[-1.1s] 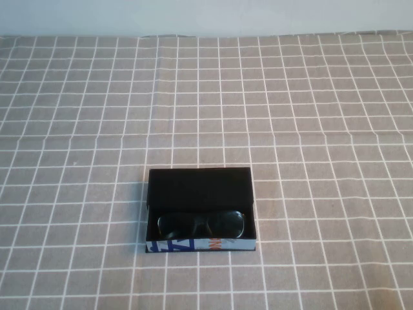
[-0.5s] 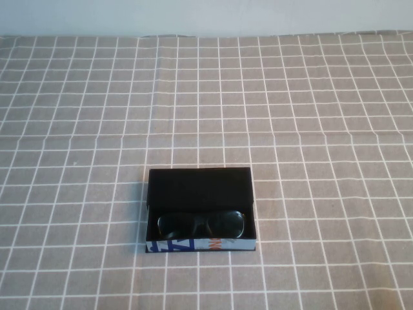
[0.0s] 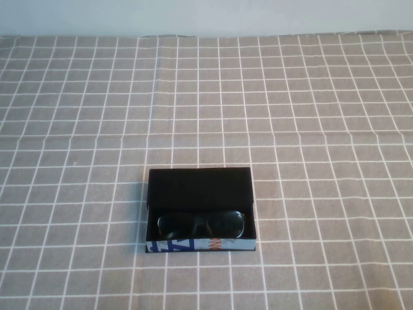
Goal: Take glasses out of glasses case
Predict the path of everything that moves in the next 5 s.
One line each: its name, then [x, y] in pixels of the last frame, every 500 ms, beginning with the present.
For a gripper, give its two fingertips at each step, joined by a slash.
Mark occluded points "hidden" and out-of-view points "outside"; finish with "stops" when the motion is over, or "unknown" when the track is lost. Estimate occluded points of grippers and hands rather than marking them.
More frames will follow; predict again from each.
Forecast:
black glasses: [201, 225] [201, 225] [201, 225] [201, 225] [201, 225] [203, 233] [203, 233] [203, 233] [203, 232] [200, 217] [223, 180]
robot's right gripper: outside outside outside [400, 227]/[400, 227] [296, 194]/[296, 194] [207, 229]/[209, 222] [208, 240]/[208, 222] [206, 232]/[206, 214] [206, 234]/[206, 218] [206, 224]/[206, 221] [199, 171]/[200, 167]

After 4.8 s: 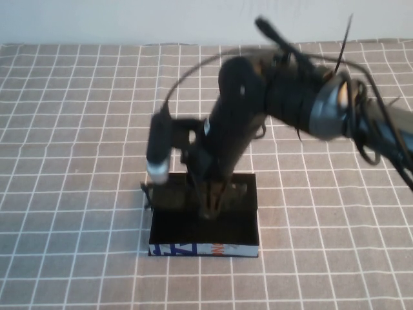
black glasses: [195, 196] [265, 157] [297, 180] [313, 204] [318, 207] stops
robot's right gripper: [194, 197]/[194, 193] [254, 143]/[257, 141] [303, 174]/[307, 174] [304, 197]/[308, 198] [310, 196]/[330, 198] [356, 199]/[360, 199] outside outside outside outside outside

